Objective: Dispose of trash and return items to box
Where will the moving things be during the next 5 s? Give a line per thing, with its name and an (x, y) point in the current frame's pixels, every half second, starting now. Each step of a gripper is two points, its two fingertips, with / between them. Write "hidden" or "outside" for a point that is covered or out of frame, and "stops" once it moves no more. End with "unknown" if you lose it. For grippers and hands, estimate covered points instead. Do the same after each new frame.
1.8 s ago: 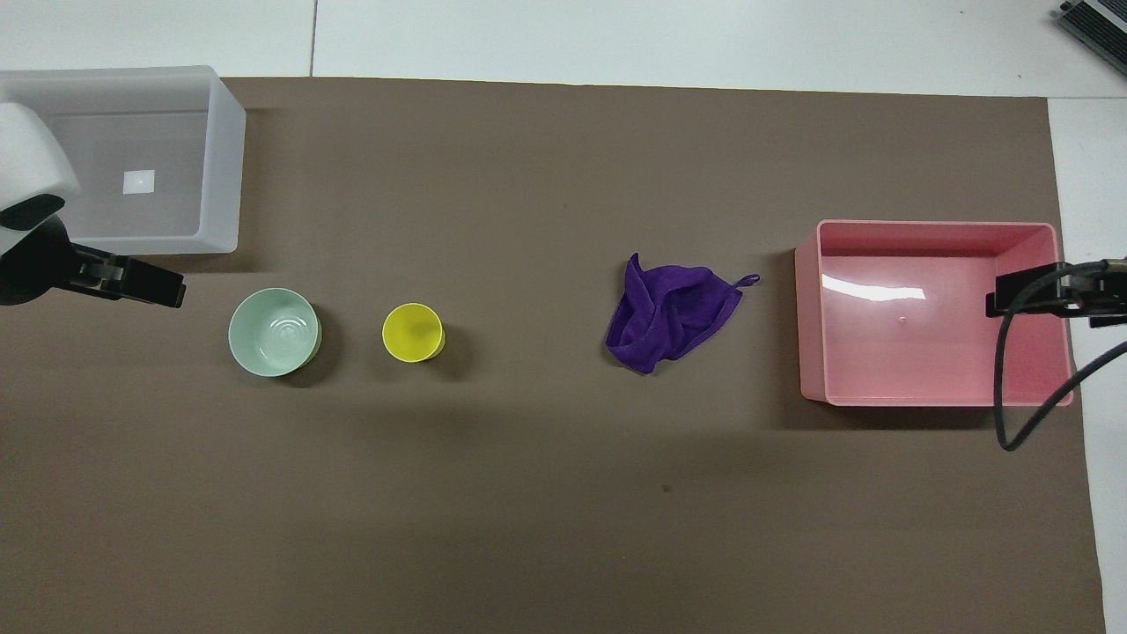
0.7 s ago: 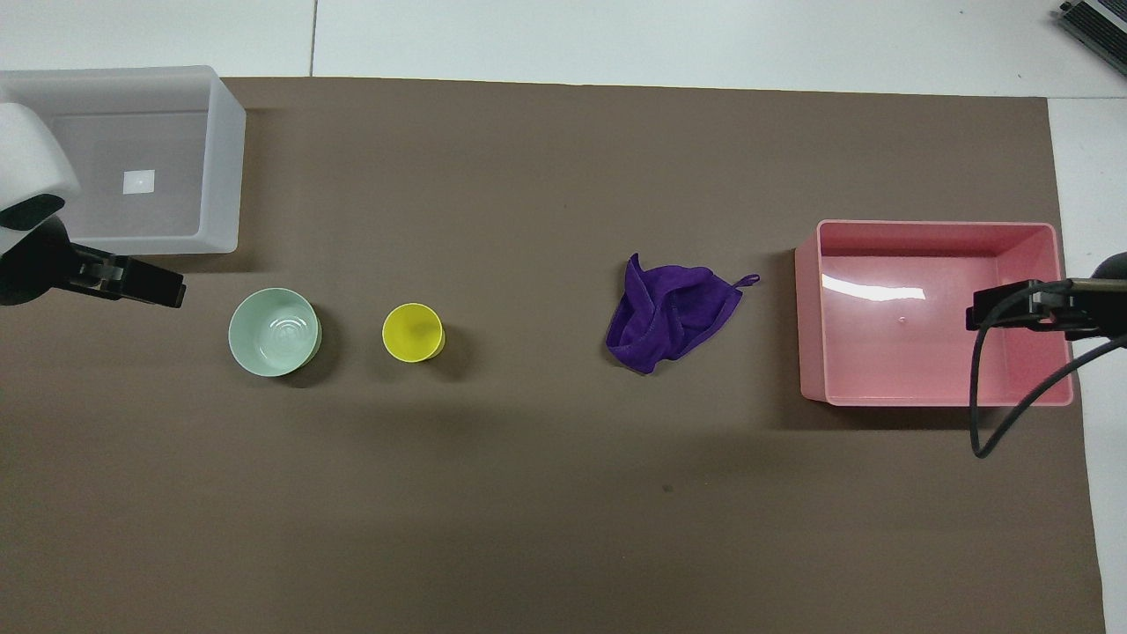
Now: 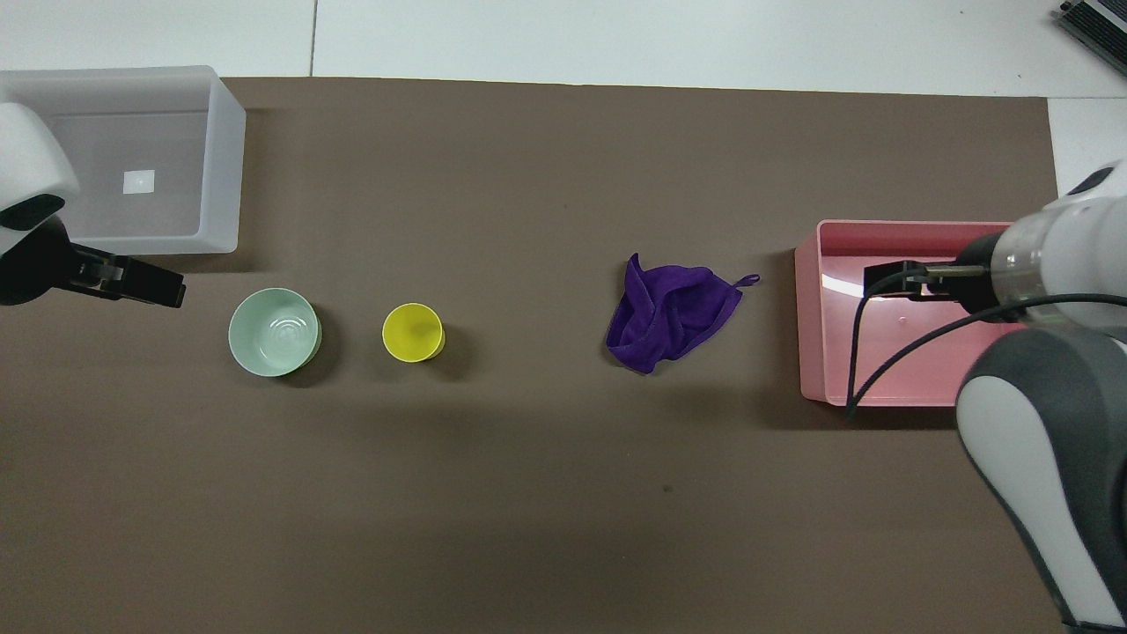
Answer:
purple cloth: (671, 312) (671, 312) (671, 312) (671, 312) (680, 310) (717, 280) (817, 256) (913, 264) (925, 295) (902, 309) (905, 310)
robot's left gripper: (170, 292)/(75, 275) (170, 292)/(75, 275) (170, 292)/(75, 275) (170, 292)/(75, 275) (170, 292)/(75, 275) (207, 297)/(116, 277) (238, 292)/(160, 280) (256, 281)/(189, 274) (283, 294)/(222, 288) (265, 312)/(239, 310) (242, 307)/(241, 307)
robot's right gripper: (952, 290)/(869, 286) (801, 262)/(730, 255) (701, 283)/(638, 285) (691, 306)/(632, 311) (672, 309)/(659, 310) (684, 283)/(677, 283) (823, 247)/(815, 247) (934, 259)/(925, 260) (927, 289)/(919, 290) (932, 303)/(899, 305) (949, 303)/(884, 306)

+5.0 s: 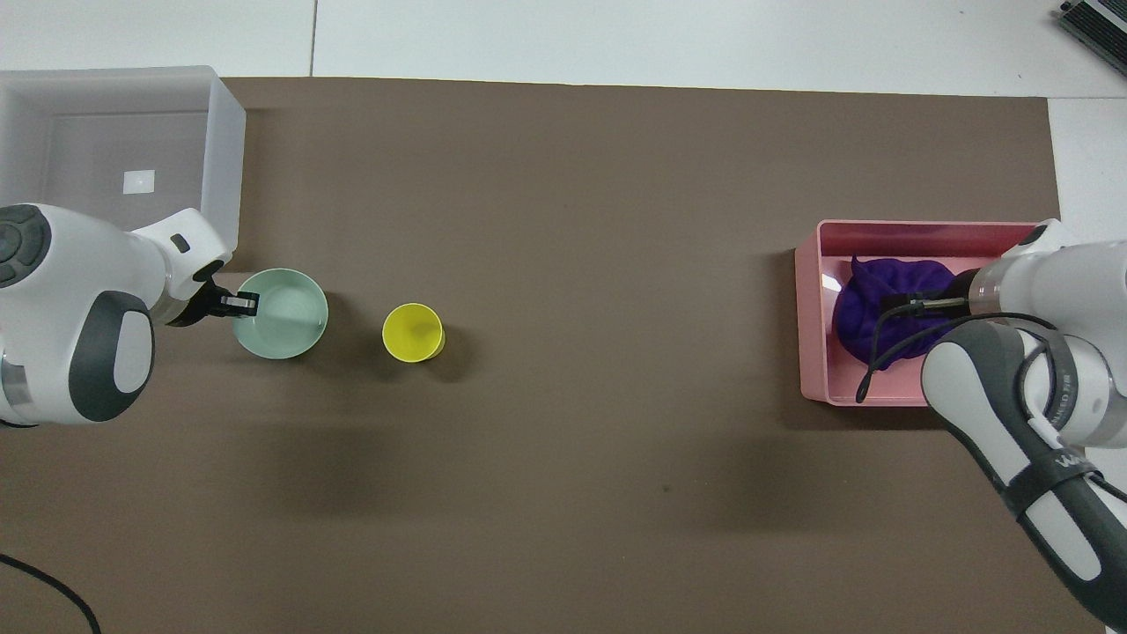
pale green bowl: (280, 313) (207, 243) (138, 175) (101, 138) (121, 142) (132, 155) (136, 162) stops
robot's left gripper: (241, 306)/(239, 305) (184, 253)/(183, 253) (83, 171)/(81, 172) (51, 145)/(49, 145) (77, 148)/(75, 149) (91, 162)/(89, 162) (95, 143)/(48, 156) (160, 162)/(89, 169) (329, 247)/(258, 252) (390, 292)/(325, 296) (416, 326)/(365, 325)
robot's right gripper: (948, 303)/(884, 305) (965, 292)/(895, 288) (1068, 299)/(982, 292) outside/(1037, 307) (1124, 318)/(1028, 308) stops

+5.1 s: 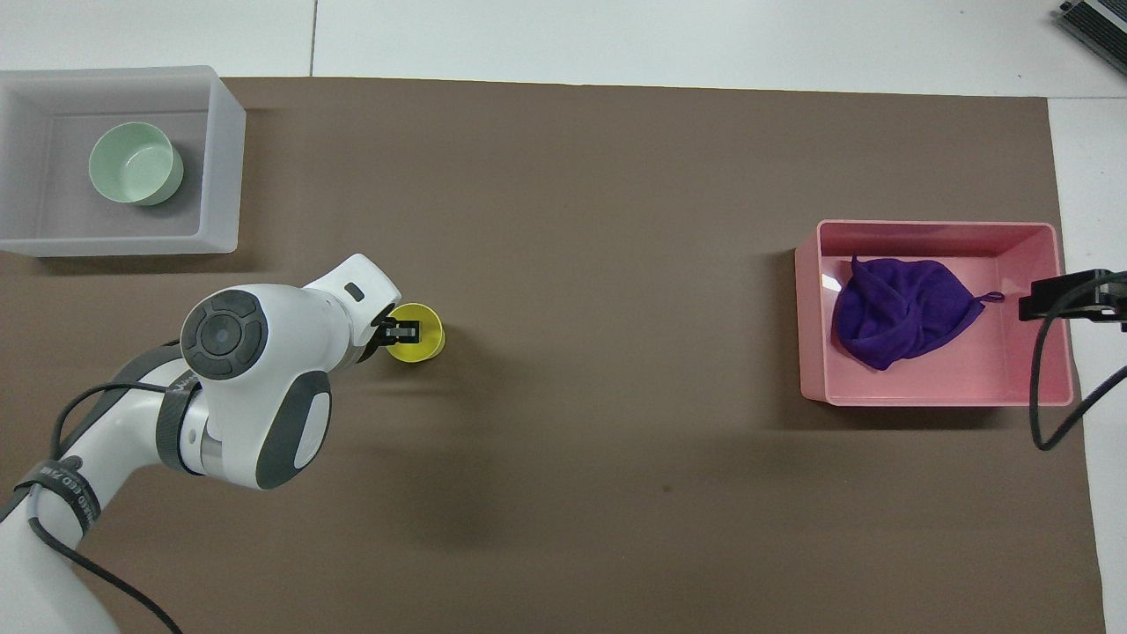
yellow cup: (414, 331) (396, 308) (284, 219) (156, 152) (109, 138) (109, 143) (120, 147) stops
robot's left gripper: (411, 325)/(369, 325) (374, 305)/(372, 305) (256, 219)/(254, 219) (124, 152)/(122, 152) (75, 141)/(73, 141) (76, 142)/(74, 142) (94, 150)/(92, 150) (118, 153)/(80, 159) (113, 134)/(43, 138) (161, 172)/(78, 164) (193, 256)/(103, 248)

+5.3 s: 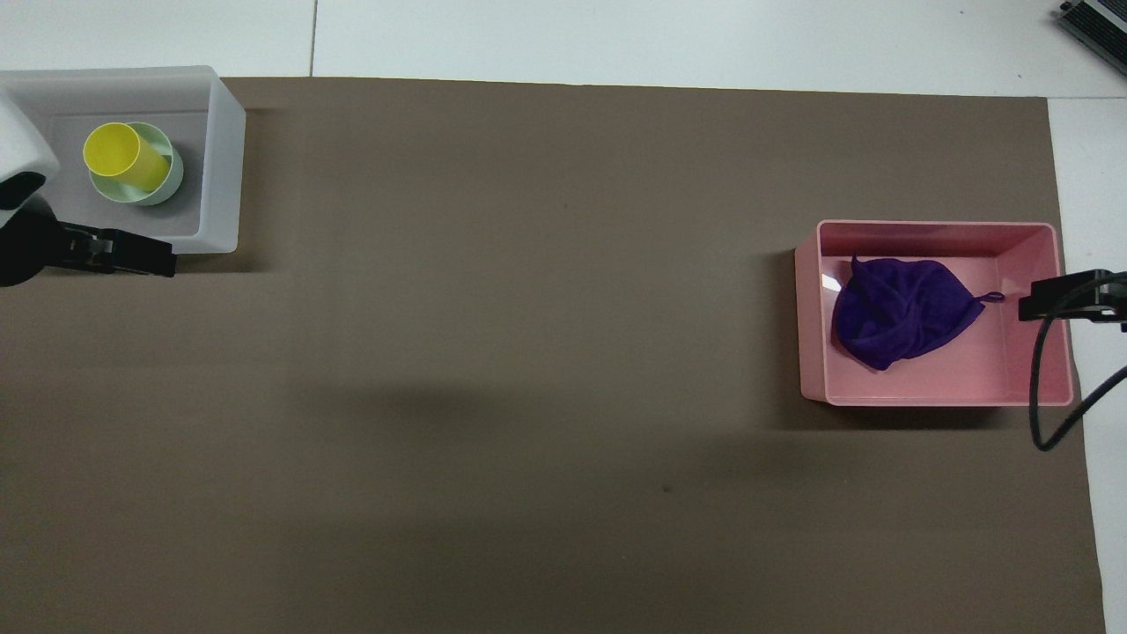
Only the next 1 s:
robot's left gripper: (162, 262)/(67, 254) (150, 258)/(53, 251) (123, 267)/(25, 264)

